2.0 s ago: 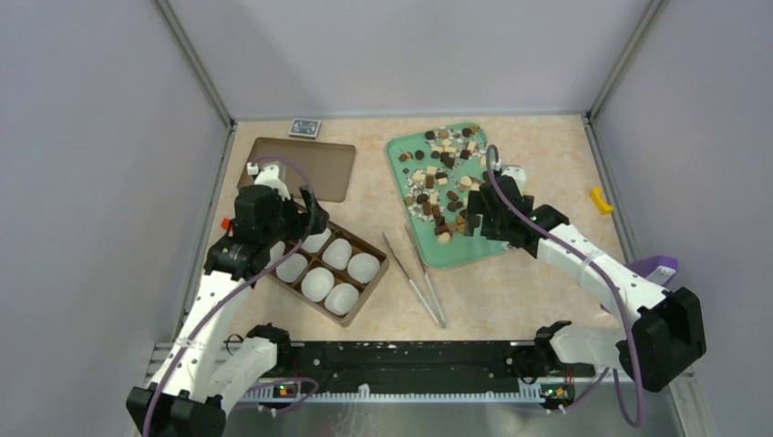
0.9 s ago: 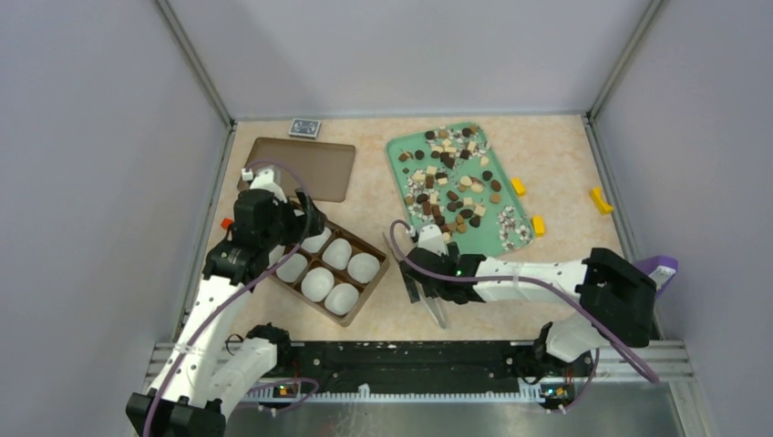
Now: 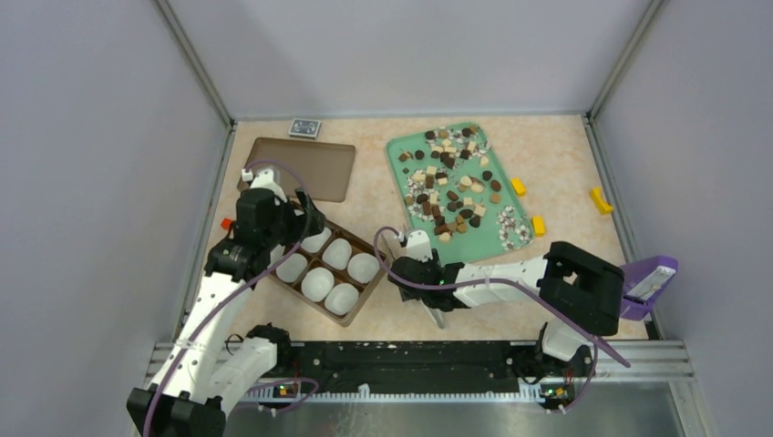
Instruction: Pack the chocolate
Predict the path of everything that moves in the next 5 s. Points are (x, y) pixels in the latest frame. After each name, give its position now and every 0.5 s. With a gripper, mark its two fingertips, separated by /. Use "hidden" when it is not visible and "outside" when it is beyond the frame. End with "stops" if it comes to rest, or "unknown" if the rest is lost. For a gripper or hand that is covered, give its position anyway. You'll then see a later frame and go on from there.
metal tongs: (418, 276) (418, 279) (432, 238) (465, 226) (477, 238) (475, 258) stops
robot's left gripper: (291, 226)/(323, 216) (292, 226)/(324, 216) (284, 217)/(318, 203) (266, 231)/(301, 215) (264, 231)/(298, 215) (262, 233)/(297, 218) (261, 233)/(296, 218) (262, 233)/(297, 218) (253, 243)/(287, 226) (244, 280)/(269, 253) (280, 278)/(302, 253)
robot's right gripper: (406, 284)/(426, 277) (414, 283)/(420, 280) (429, 235)/(435, 234) (473, 214)/(479, 213) (470, 243)/(481, 240) (469, 262)/(482, 257) stops

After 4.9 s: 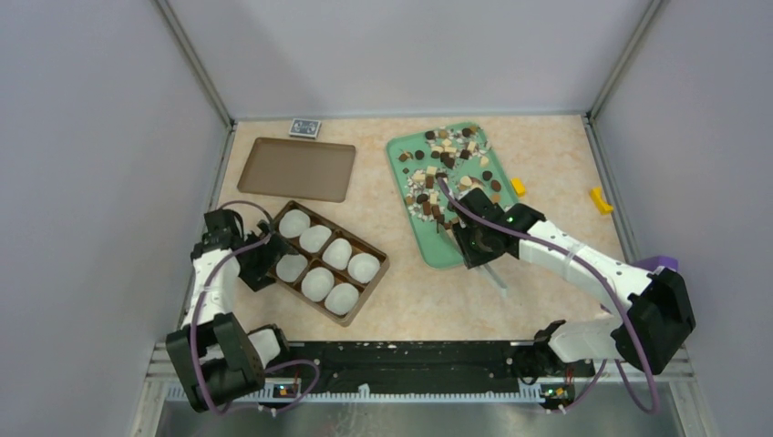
metal tongs: (473, 260) (473, 260) (462, 242) (426, 229) (405, 226) (398, 229) (389, 231) (362, 233) (340, 240) (335, 243) (334, 236)
brown box with white paper cups: (318, 262) (338, 249) (342, 248) stops
round white chocolate: (447, 235) (447, 235) (432, 212) (394, 198) (374, 197) (366, 202) (356, 205) (323, 211) (301, 223) (299, 227) (299, 235)
robot's left gripper: (276, 279)/(297, 253) (309, 273)/(335, 255) (304, 245)/(333, 230) (277, 220)/(305, 202) (282, 206)/(308, 190) (292, 212)/(318, 196) (291, 206)/(317, 191) (265, 192)/(295, 175) (252, 205)/(284, 187) (250, 206)/(283, 188) (246, 208)/(279, 190)
robot's right gripper: (468, 262)/(479, 257) (466, 261)/(477, 257) (462, 247)/(473, 244) (416, 231)/(426, 226) (402, 231)/(411, 226) (393, 237)/(403, 231) (384, 235)/(394, 230) (357, 239)/(366, 233) (334, 246)/(342, 239) stops

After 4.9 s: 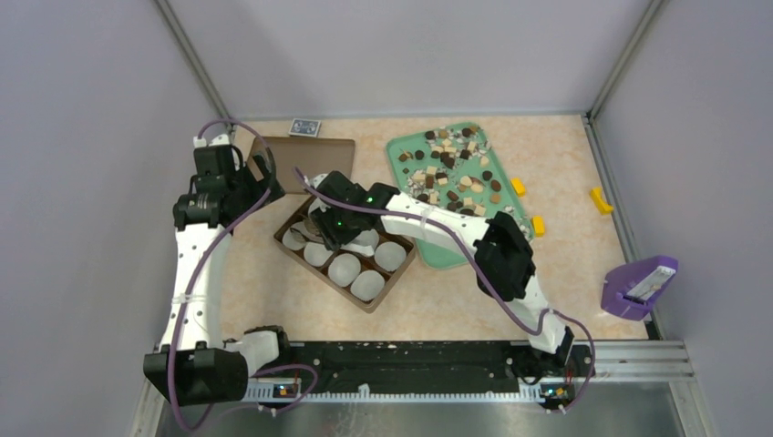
metal tongs: (332, 239) (340, 229) (376, 221) (439, 236) (460, 245) (457, 246) (455, 246) (459, 246) (463, 250) (466, 254) (467, 255)
robot's left gripper: (247, 207)/(281, 189) (245, 209)/(279, 192) (245, 209)/(279, 192) (250, 209)/(282, 191) (254, 212)/(286, 194) (256, 213)/(288, 195) stops
robot's right gripper: (328, 248)/(338, 239) (329, 243)/(337, 237) (368, 224)/(375, 218) (451, 252)/(461, 248) (457, 255)/(469, 251) (453, 255)/(467, 250) (449, 252)/(460, 249) (457, 249)/(468, 246) (458, 256)/(472, 252) (459, 256)/(475, 252) (464, 259)/(475, 256)

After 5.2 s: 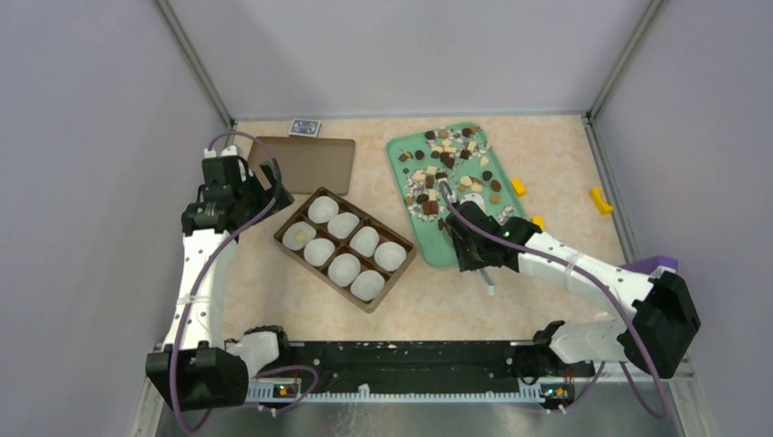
metal tongs: (467, 256) (447, 247) (417, 235) (383, 225) (356, 217) (355, 221) (352, 219) (363, 213) (438, 207) (470, 238) (461, 243)
rectangular brown chocolate: (444, 225) (422, 218) (387, 208) (352, 201) (328, 200) (327, 204) stops
robot's right gripper: (463, 261)/(475, 258) (466, 258)/(475, 255) (426, 232)/(434, 229) (374, 227)/(381, 223) (351, 220)/(358, 216) (351, 226)/(358, 223) (345, 223)/(355, 218) (357, 215)/(361, 213) (463, 218)/(469, 217) (461, 241)/(474, 239) (453, 244)/(468, 241)

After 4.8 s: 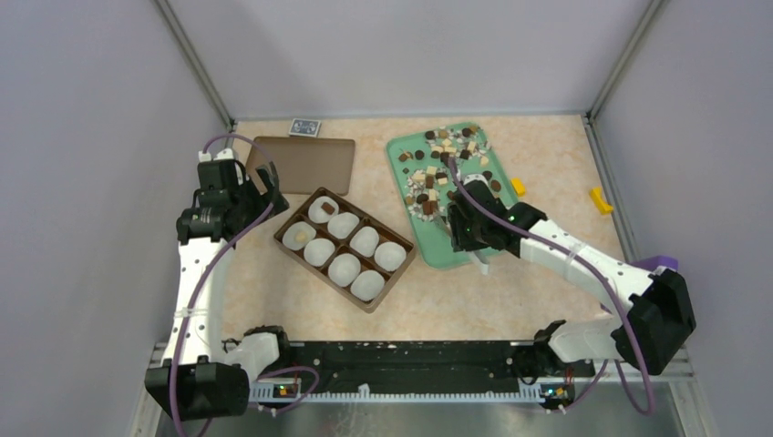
metal tongs: (461, 241) (460, 244) (445, 236) (393, 235) (362, 257) (358, 262) (357, 263) (362, 250) (425, 238) (479, 244) (481, 255)
square dark chocolate: (442, 222) (442, 221) (425, 208) (359, 206) (324, 236) (320, 248) (317, 254) stops
robot's right gripper: (455, 242)/(468, 240) (452, 247)/(466, 244) (457, 244)/(462, 243) (386, 235)/(391, 233) (358, 266)/(363, 263) (354, 269)/(359, 265) (353, 269)/(360, 263) (353, 265)/(359, 259) (434, 210)/(441, 208) (479, 251)/(489, 250) (473, 255)/(484, 253)

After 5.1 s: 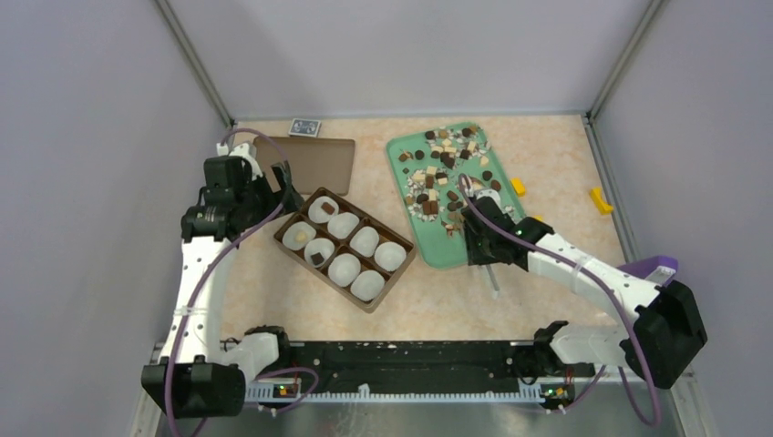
metal tongs: (481, 256) (479, 249) (477, 248) (474, 251) (475, 255) (466, 242) (421, 234) (381, 242) (376, 242) (393, 228) (450, 233)
round caramel chocolate: (460, 222) (460, 222) (458, 221) (455, 219) (456, 221) (443, 209) (391, 207) (348, 220) (341, 227) stops
robot's right gripper: (472, 255)/(484, 254) (470, 253)/(484, 251) (469, 251)/(483, 249) (466, 253)/(481, 250) (468, 259)/(480, 257) (467, 248)/(477, 246) (414, 223)/(423, 220) (376, 246)/(384, 241) (372, 246)/(381, 240) (375, 240)/(380, 238) (469, 217)/(475, 216)

